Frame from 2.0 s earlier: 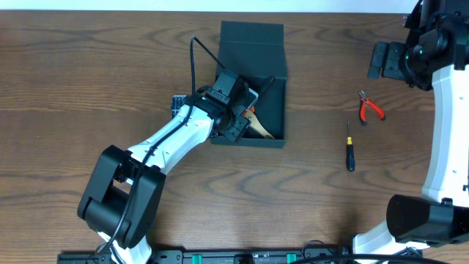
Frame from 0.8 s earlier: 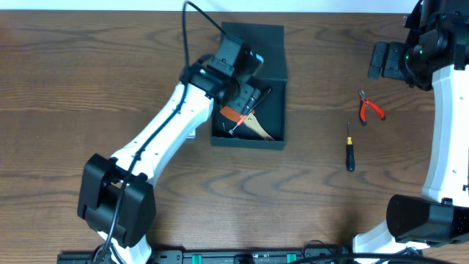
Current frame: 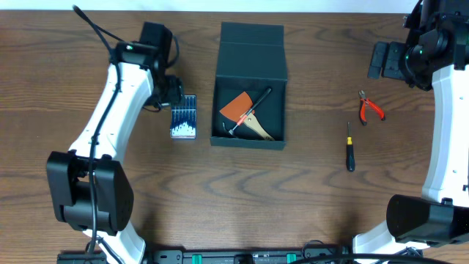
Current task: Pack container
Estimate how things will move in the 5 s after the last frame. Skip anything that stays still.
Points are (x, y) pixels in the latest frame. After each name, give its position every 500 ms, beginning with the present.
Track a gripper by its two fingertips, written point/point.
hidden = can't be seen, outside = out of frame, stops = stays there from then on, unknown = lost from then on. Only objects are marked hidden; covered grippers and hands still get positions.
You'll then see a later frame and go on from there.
left gripper: (148, 98)/(180, 98) (162, 112)/(195, 112) (172, 117)/(207, 117) (173, 120)/(208, 120) (174, 114)/(210, 114) (169, 110)/(204, 110) (168, 109)/(203, 109) (168, 109)/(203, 109) (168, 110)/(203, 110) stops

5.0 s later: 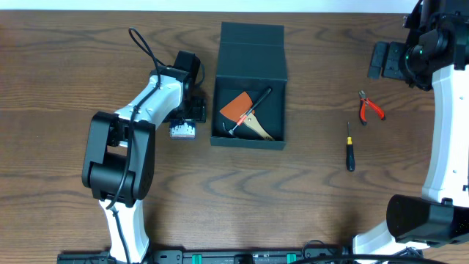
blue precision screwdriver set case: (183, 117) (183, 117) (184, 117) (184, 117) (184, 116) (180, 111) (182, 98) (199, 92) (230, 103) (235, 117) (236, 117)
left gripper: (168, 114)/(204, 114) (169, 114)/(203, 114) (169, 114)/(202, 114) (170, 114)/(201, 114) (170, 113)/(199, 113) (166, 108)/(195, 108) (167, 95)/(198, 95) (182, 91)/(216, 92) (214, 99)/(244, 106) (222, 111)/(251, 120) (223, 111)/(251, 120)

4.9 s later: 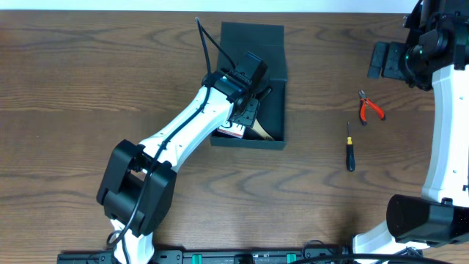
blue precision screwdriver set case: (237, 117) (234, 117) (227, 113) stops
left gripper: (224, 111)/(252, 120) (221, 111)/(249, 119) (214, 109)/(242, 115) (211, 109)/(242, 113) (210, 109)/(245, 114) (221, 87)/(258, 93) (181, 80)/(220, 81) (127, 82)/(164, 75) (116, 82)/(152, 73) stops
right gripper: (372, 65)/(409, 70) (372, 65)/(409, 70) (372, 65)/(409, 70) (372, 65)/(409, 70) (372, 65)/(409, 70) (372, 65)/(409, 70) (372, 65)/(409, 70) (371, 65)/(408, 70) (352, 95)/(389, 98) (337, 130)/(371, 131) (336, 136)/(369, 137)

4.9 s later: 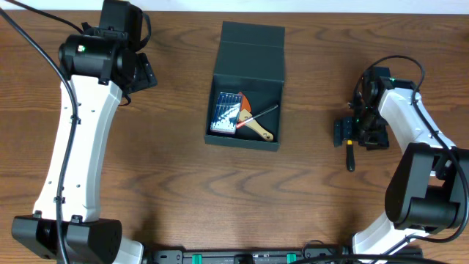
black and yellow screwdriver: (350, 148) (350, 148) (350, 148) (350, 148) (350, 148) (352, 149) (353, 146) (346, 130) (329, 103) (281, 93) (254, 103)
right gripper: (336, 135)/(369, 136) (334, 138)/(366, 139) (332, 141)/(363, 142) (338, 143)/(358, 145) (344, 144)/(354, 145) (347, 145)/(356, 145) (348, 142)/(357, 142) (341, 128)/(350, 128) (325, 106)/(334, 104) (279, 101)/(287, 97) (257, 112)/(264, 107)

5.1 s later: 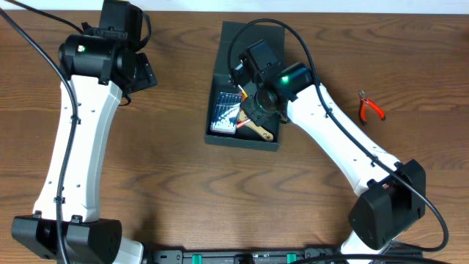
black and yellow screwdriver: (251, 106) (251, 115) (250, 125) (247, 127) stops
right gripper: (254, 114)/(261, 109) (252, 122)/(259, 117) (254, 133)/(261, 128) (244, 136)/(266, 121) (273, 98)/(308, 85) (342, 89)/(378, 90) (349, 100)/(384, 103) (338, 113)/(373, 115) (338, 112)/(372, 114) (339, 109)/(373, 109) (339, 109)/(372, 110)

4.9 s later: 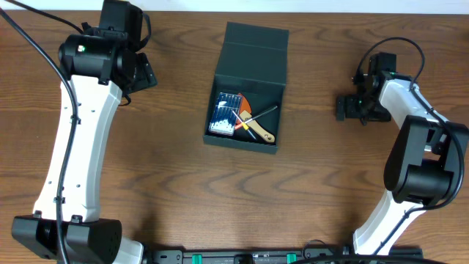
right gripper: (339, 109)/(372, 110) (341, 108)/(369, 109) (344, 108)/(365, 109) (349, 110)/(361, 110) (346, 109)/(365, 112) (341, 105)/(371, 114) (346, 103)/(369, 113) (350, 102)/(368, 112) (353, 101)/(368, 111) stops

